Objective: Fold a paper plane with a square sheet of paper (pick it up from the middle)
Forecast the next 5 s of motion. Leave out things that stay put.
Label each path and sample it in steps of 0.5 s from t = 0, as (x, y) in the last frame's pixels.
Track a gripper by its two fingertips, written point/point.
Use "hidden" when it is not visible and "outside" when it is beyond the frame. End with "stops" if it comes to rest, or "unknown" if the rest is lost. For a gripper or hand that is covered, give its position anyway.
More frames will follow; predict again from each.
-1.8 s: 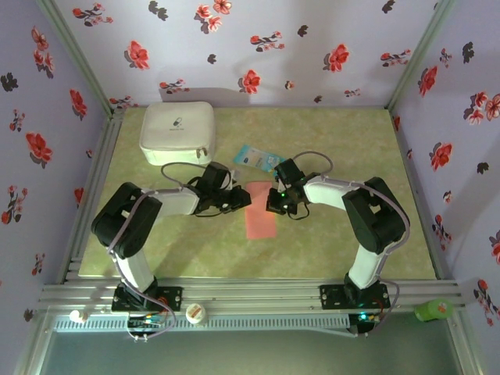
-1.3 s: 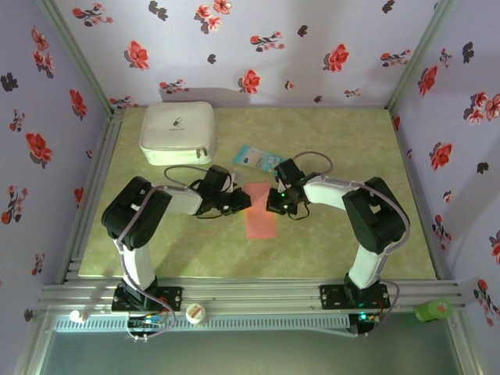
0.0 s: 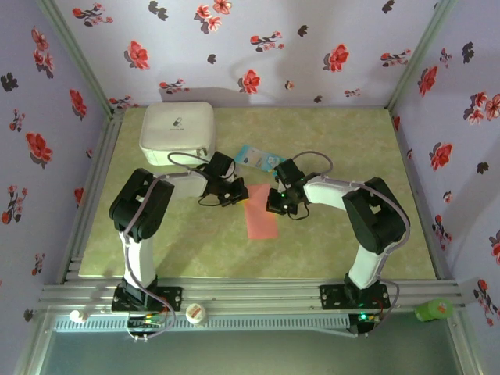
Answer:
robot's left gripper: (247, 198)/(247, 198) (249, 192)/(250, 191) (245, 189)/(245, 189) (244, 185)/(245, 185) (255, 190)/(256, 190) (249, 193)/(250, 193) (246, 188)/(247, 187) (243, 185)/(244, 183) (251, 183)/(253, 182) (258, 214)/(259, 213) (252, 225)/(255, 224)

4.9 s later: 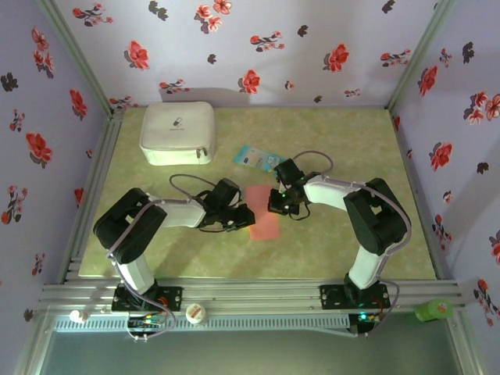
robot's left gripper: (252, 223)/(255, 222) (258, 224)/(262, 223) (256, 235)/(259, 234) (251, 233)/(255, 232) (255, 185)/(257, 184) (258, 192)/(258, 192) (257, 195)/(258, 194) stops
robot's right gripper: (273, 211)/(273, 211) (273, 211)/(273, 211) (274, 212)/(275, 212) (274, 212)/(274, 212) (281, 200)/(283, 200) (289, 216)/(292, 218) (280, 222)/(287, 227) (278, 226)/(286, 232) (277, 228)/(283, 232) (274, 223)/(280, 227) (272, 212)/(276, 216)

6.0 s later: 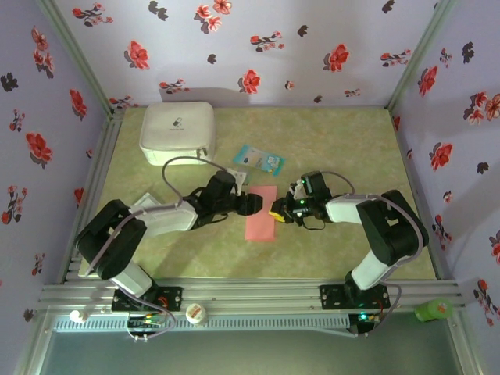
robot's left gripper: (251, 199)/(263, 201) (267, 222)/(276, 235) (269, 228)/(277, 244) (267, 226)/(273, 236) (269, 228)/(271, 232) (271, 225)/(271, 225) (269, 221)/(269, 221) (275, 218)/(275, 218) stops
robot's right gripper: (270, 212)/(272, 214) (270, 213)/(271, 213) (271, 212)/(271, 213) (271, 212)/(272, 213) (271, 212)/(272, 213) (274, 210)/(277, 214) (290, 202)/(296, 207) (291, 219)/(291, 219) (280, 228)/(280, 228) (285, 232)/(286, 232) (278, 229)/(278, 229)

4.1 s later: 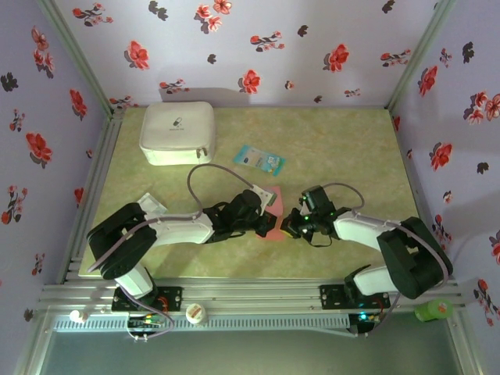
robot's left gripper: (276, 219)/(276, 219) (274, 218)/(275, 218) (274, 220)/(274, 220) (268, 216)/(268, 216) (265, 215)/(265, 216) (262, 214)/(262, 214) stops
robot's right gripper: (281, 229)/(281, 229) (286, 231)/(286, 231) (278, 230)/(278, 230) (282, 229)/(282, 229) (281, 229)/(281, 229) (281, 229)/(281, 229) (281, 229)/(281, 229) (281, 229)/(281, 229) (281, 229)/(281, 229) (281, 228)/(281, 228) (268, 211)/(268, 211)

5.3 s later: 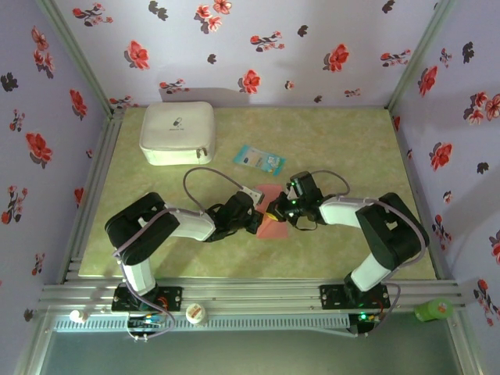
robot's left gripper: (261, 215)/(261, 216) (262, 215)/(262, 215) (262, 215)/(262, 215) (262, 215)/(263, 215) (263, 215)/(263, 216) (263, 216)/(263, 216) (263, 216)/(263, 216) (263, 216)/(263, 216) (261, 215)/(266, 216) (264, 208)/(265, 208) (271, 223)/(271, 223)
robot's right gripper: (267, 212)/(267, 212) (269, 217)/(269, 217) (274, 214)/(274, 214) (279, 214)/(280, 214) (281, 208)/(281, 208) (286, 208)/(286, 208) (275, 212)/(275, 212) (272, 216)/(272, 216) stops

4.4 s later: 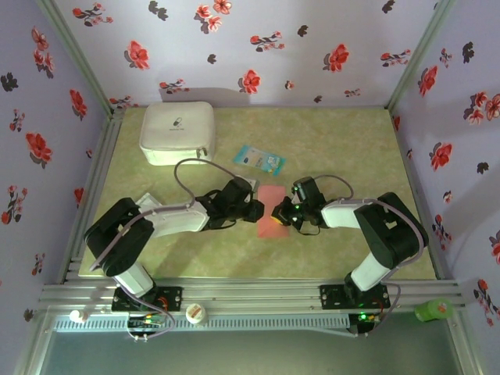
robot's left gripper: (258, 208)/(262, 209) (271, 220)/(271, 220) (272, 227)/(273, 227) (270, 229)/(271, 229) (265, 232)/(267, 232) (255, 237)/(256, 237) (269, 224)/(270, 224) stops
robot's right gripper: (273, 216)/(273, 216) (273, 216)/(273, 216) (273, 216)/(273, 216) (273, 216)/(273, 216) (273, 216)/(274, 216) (274, 216)/(274, 216) (274, 216)/(274, 216) (276, 217)/(276, 217) (273, 220)/(273, 220) (283, 214)/(283, 214) (290, 207)/(290, 207)

